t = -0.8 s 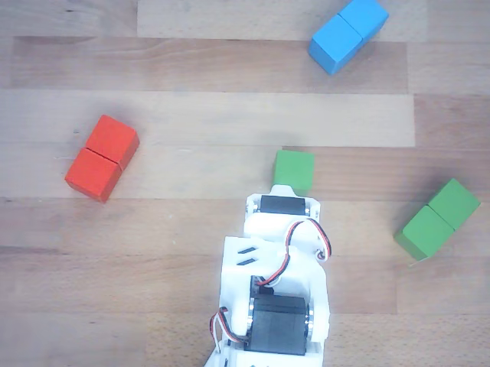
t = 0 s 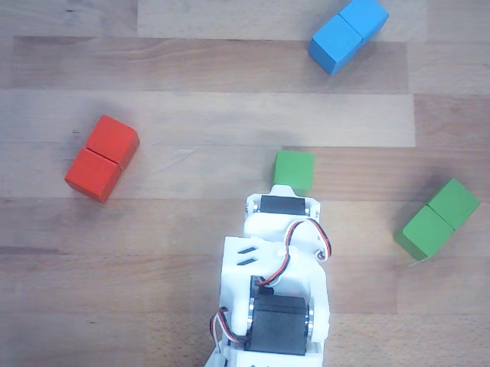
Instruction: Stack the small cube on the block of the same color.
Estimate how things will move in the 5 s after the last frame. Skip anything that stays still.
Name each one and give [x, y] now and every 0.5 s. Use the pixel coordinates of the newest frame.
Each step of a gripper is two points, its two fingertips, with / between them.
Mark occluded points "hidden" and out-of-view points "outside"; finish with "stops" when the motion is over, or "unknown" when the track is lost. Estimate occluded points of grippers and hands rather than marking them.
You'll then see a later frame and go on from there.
white robot gripper: [282, 187]/[281, 196] [282, 187]/[281, 196] [282, 187]/[281, 196] [282, 187]/[281, 196] [285, 174]/[284, 186] [289, 143]/[288, 168] [292, 130]/[289, 181] [296, 139]/[291, 195] [297, 147]/[292, 194] [297, 155]/[293, 190] [307, 149]/[302, 183]

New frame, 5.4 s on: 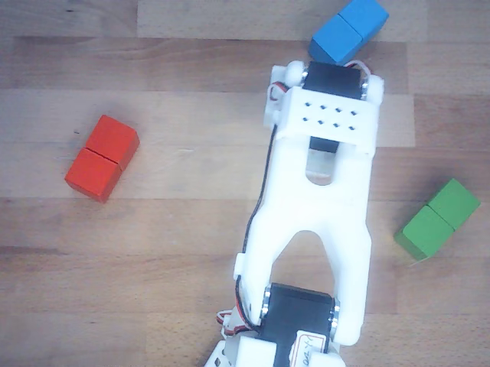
white robot gripper: [315, 142]/[309, 177] [404, 155]/[387, 186] [470, 186]/[443, 212] [473, 195]/[445, 219] [474, 190]/[443, 219] [460, 164]/[428, 202] [429, 122]/[401, 169] [346, 118]/[334, 146] [287, 127]/[286, 140] [284, 155]/[283, 167] [281, 184]/[280, 194]

